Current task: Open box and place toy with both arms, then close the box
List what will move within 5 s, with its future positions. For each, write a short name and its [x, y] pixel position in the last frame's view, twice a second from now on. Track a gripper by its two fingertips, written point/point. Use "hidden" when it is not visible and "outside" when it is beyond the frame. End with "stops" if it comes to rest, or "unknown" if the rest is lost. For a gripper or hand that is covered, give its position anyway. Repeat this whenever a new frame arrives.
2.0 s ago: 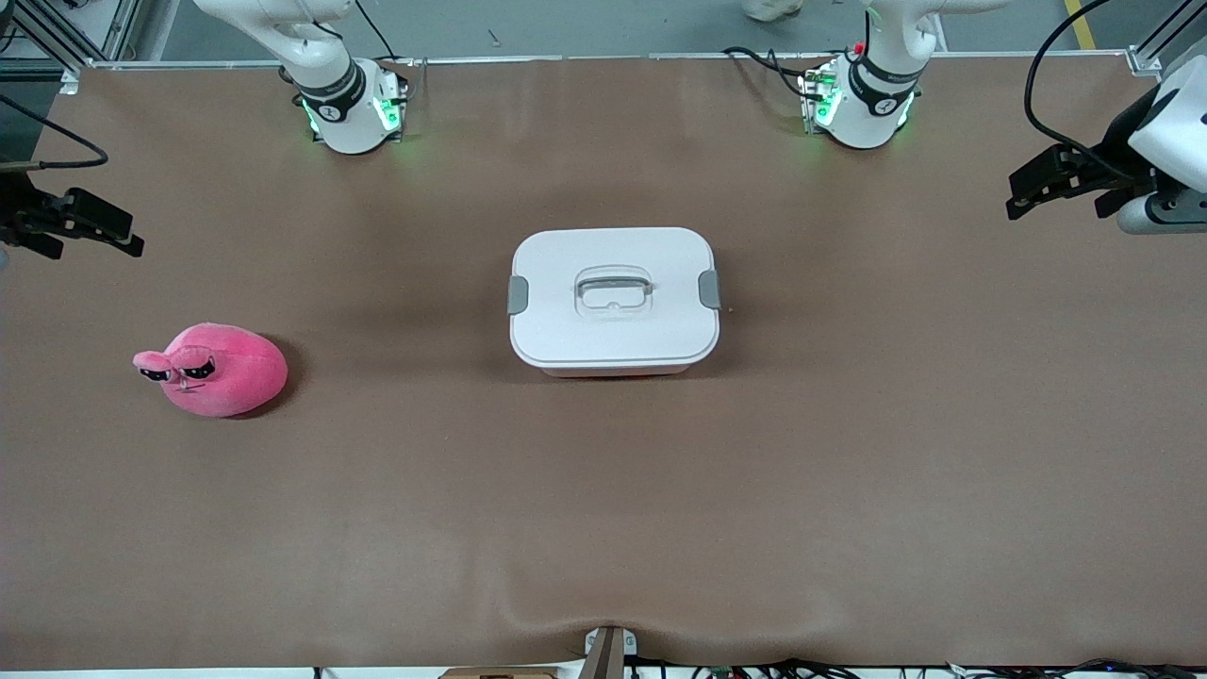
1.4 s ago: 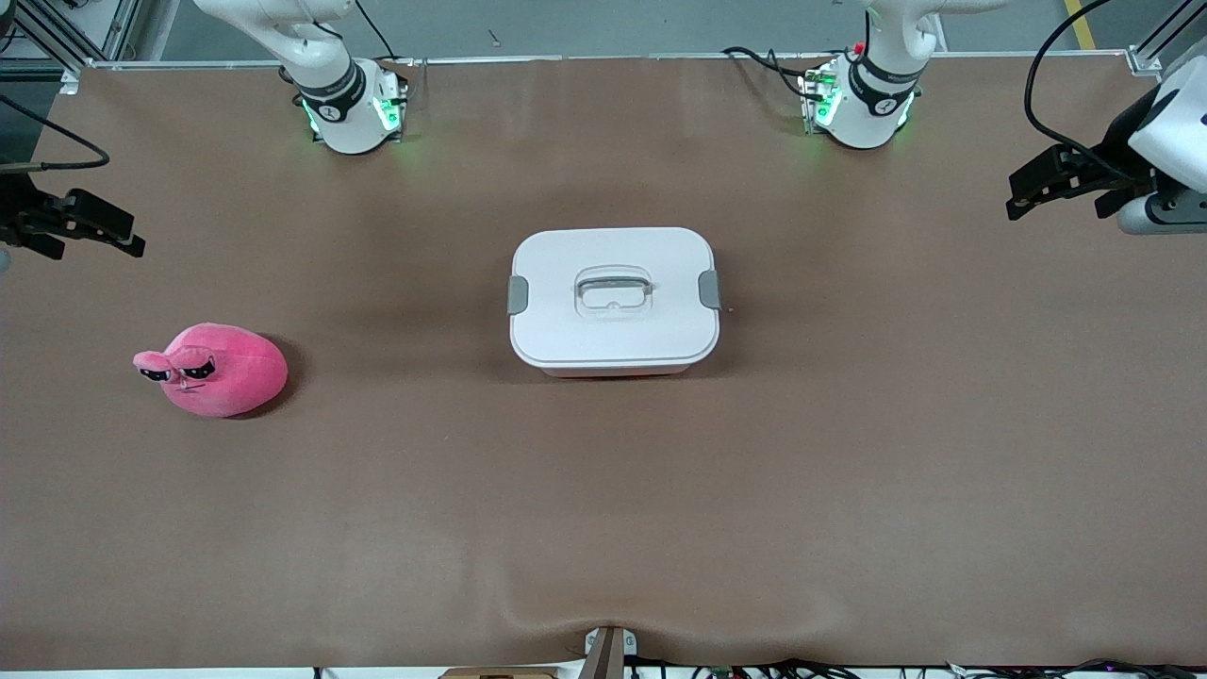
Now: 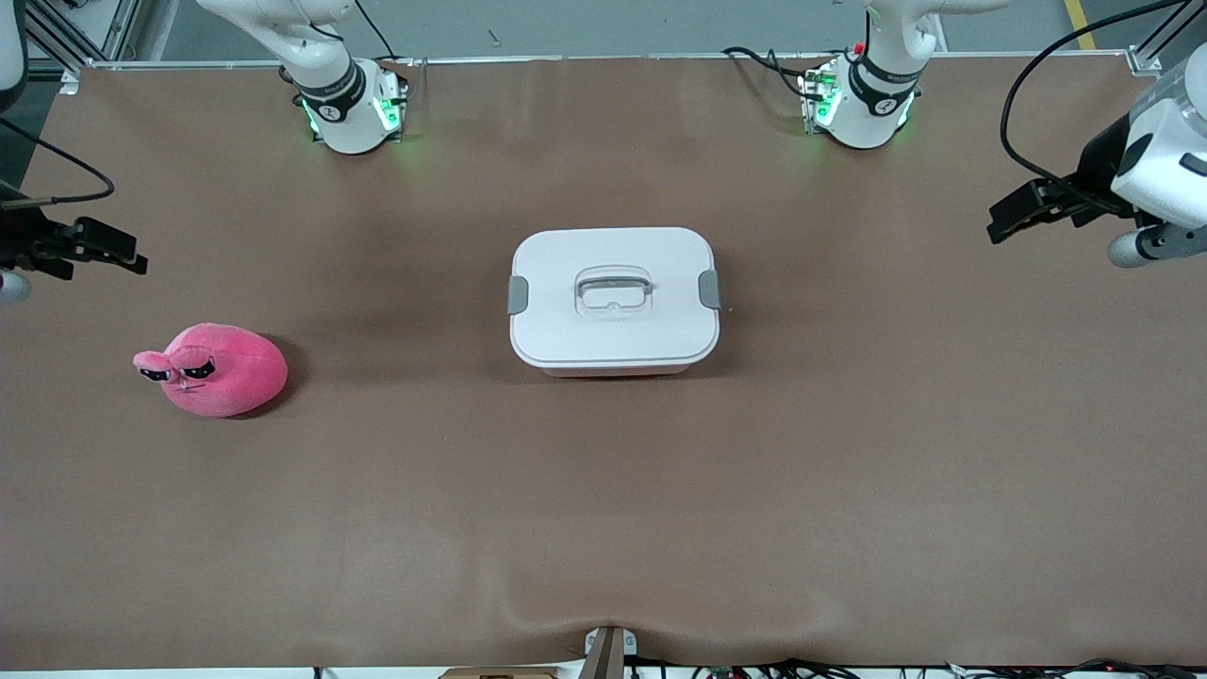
pink plush toy: [217, 370] [217, 370] [217, 370] [217, 370] [217, 370] [217, 370] [215, 371] [208, 381] [201, 390] [193, 401] [186, 422]
robot's left gripper: [995, 236]/[1071, 221] [951, 251]/[1021, 227] [910, 268]/[973, 235] [855, 275]/[909, 233] [812, 281]/[856, 230] [740, 284]/[772, 228] [689, 288]/[711, 230] [650, 293]/[666, 236] [631, 297]/[640, 242] [620, 307]/[623, 253] [608, 307]/[611, 254]
robot's right gripper: [72, 271]/[142, 266] [80, 306]/[147, 294] [96, 326]/[160, 302] [144, 357]/[198, 325] [161, 369]/[212, 334] [172, 376]/[219, 340] [183, 372]/[218, 345] [199, 363]/[209, 355] [188, 374]/[197, 365] [155, 389]/[164, 379] [151, 406]/[159, 394]

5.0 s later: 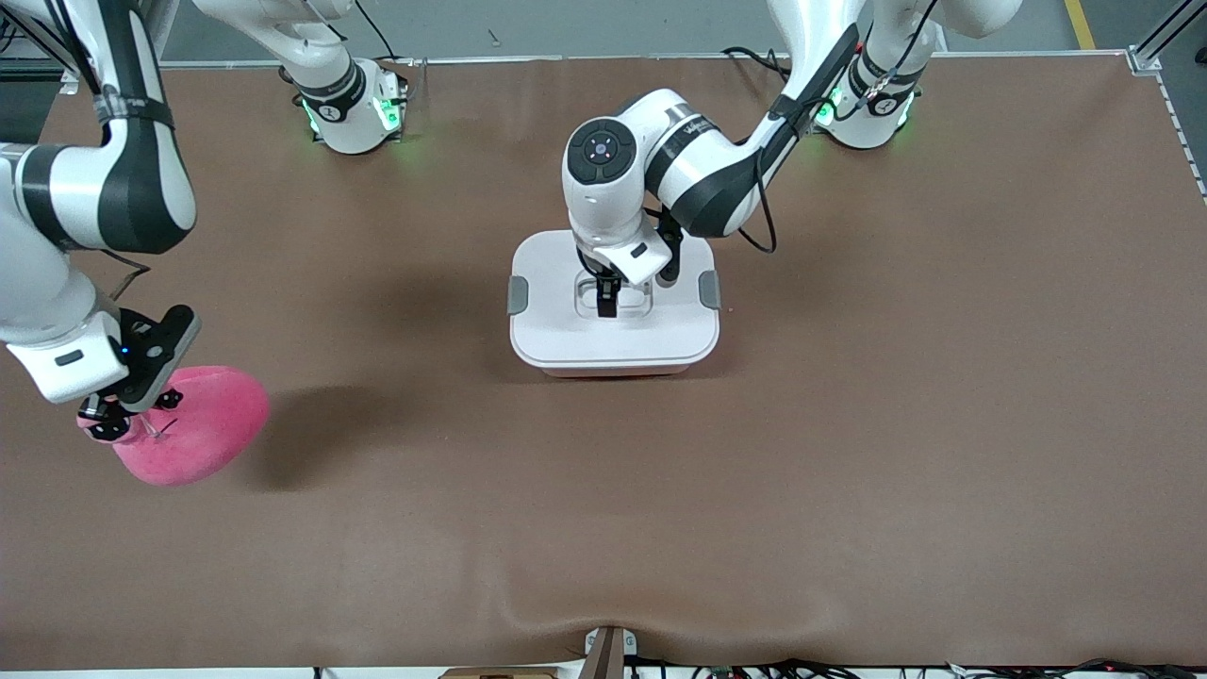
pink plush toy: [185, 424] [194, 427] [204, 429] [239, 425] [281, 418] [329, 406] [404, 364] [474, 313] [511, 293] [555, 294] [612, 301]
white box lid with handle: [613, 296] [614, 297] [615, 298] [620, 298] [628, 298] [642, 303] [695, 333] [750, 352] [796, 364] [828, 371] [841, 373]
robot's left gripper: [609, 308]/[611, 256] [613, 308]/[614, 270] [615, 293]/[615, 289] [614, 290]/[614, 286] [614, 284]/[614, 281] [645, 296]/[645, 292] [699, 327]/[699, 323] [758, 346]/[758, 342] [800, 358]/[800, 354] [846, 368]/[846, 363] [850, 368]/[850, 364]
robot's right gripper: [154, 406]/[161, 394] [162, 405]/[167, 392] [176, 410]/[178, 397] [187, 415]/[186, 403] [239, 408]/[234, 397] [307, 385]/[299, 375] [391, 339]/[382, 330] [476, 274]/[466, 265] [525, 254]/[516, 246] [543, 240]/[528, 225] [552, 233]/[510, 188]

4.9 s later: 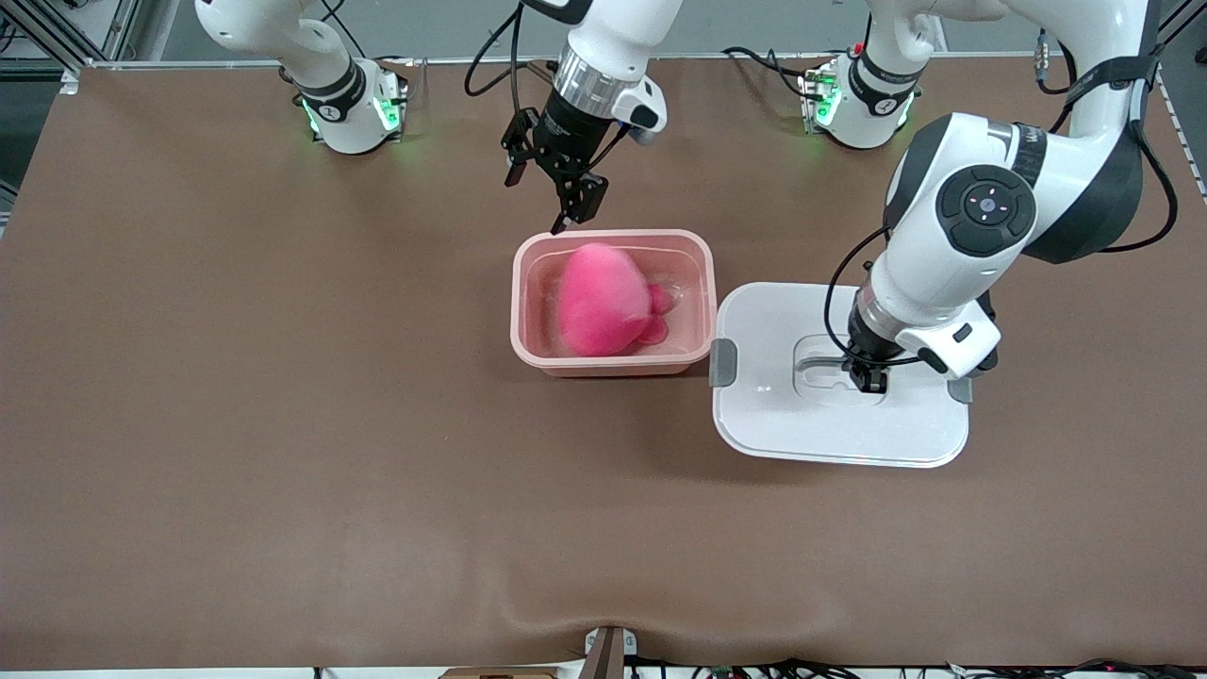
white box lid with handle: [841, 373] [841, 373] [839, 373] [810, 364] [762, 346] [713, 322] [675, 305] [648, 297] [627, 294] stops
robot's left gripper: [850, 368]/[849, 364] [849, 368]/[849, 364] [848, 368]/[848, 363] [819, 358]/[819, 354] [769, 339]/[768, 334] [718, 313]/[718, 309] [680, 296]/[680, 292] [648, 285]/[648, 281] [628, 283]/[628, 280] [621, 283]/[620, 280] [614, 285]/[614, 281]
robot's right gripper: [554, 230]/[513, 187] [474, 289]/[453, 233] [345, 348]/[359, 286] [197, 371]/[239, 311] [138, 338]/[204, 296] [103, 298]/[173, 273] [97, 273]/[170, 265] [73, 248]/[146, 246] [51, 240]/[126, 239] stops

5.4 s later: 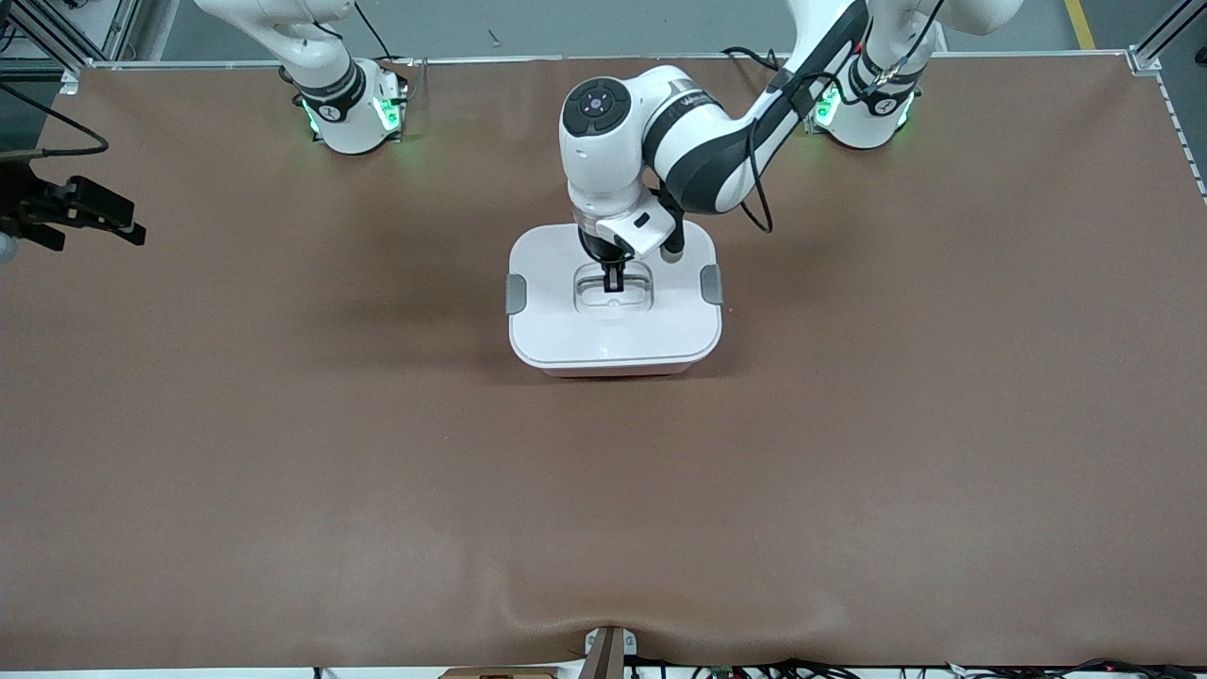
robot's left gripper: [615, 285]/[615, 281] [615, 283]/[615, 280] [615, 286]/[615, 283] [616, 287]/[616, 283] [615, 287]/[615, 284] [614, 287]/[614, 283] [612, 296]/[611, 275] [623, 306]/[624, 256] [676, 323]/[682, 269] [737, 345]/[753, 288] [804, 368]/[826, 310]

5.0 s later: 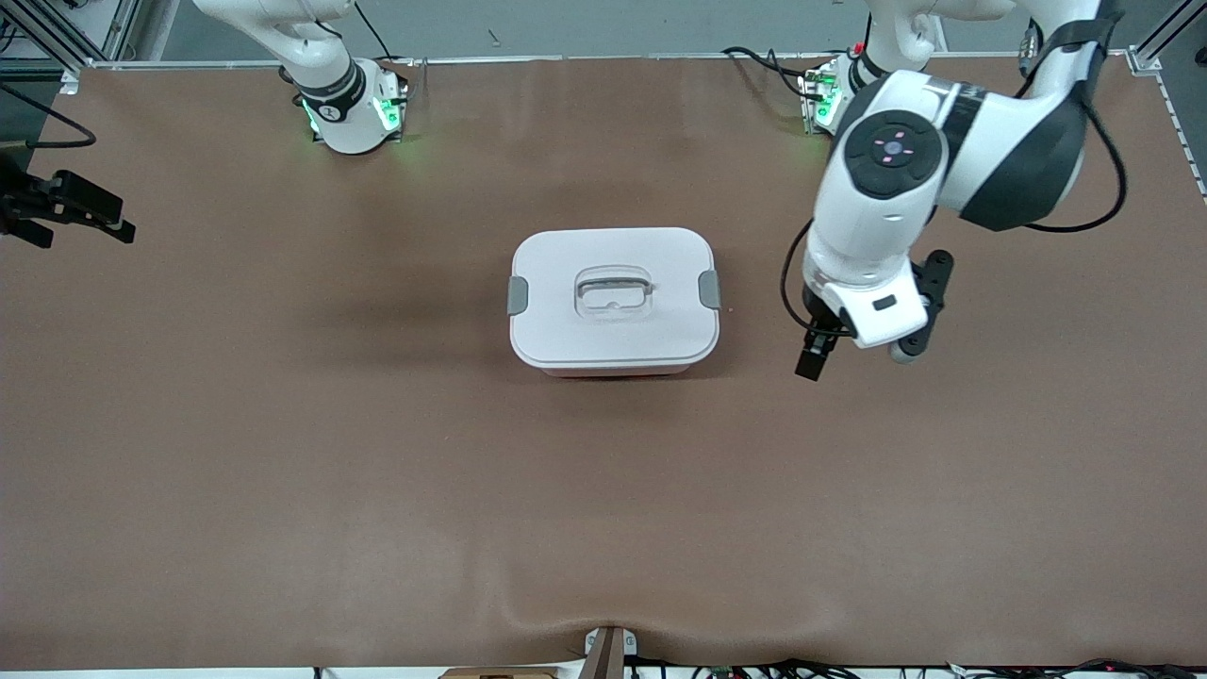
robot's left gripper: [808, 369]/[830, 311] [883, 378]/[910, 320] [935, 340]/[986, 293] [975, 290]/[1048, 261] [980, 242]/[1057, 223] [991, 206]/[1072, 195] [1009, 188]/[1091, 177] [1030, 192]/[1112, 183] [1048, 207]/[1130, 201] [1046, 215]/[1127, 210] [1040, 227]/[1121, 221]

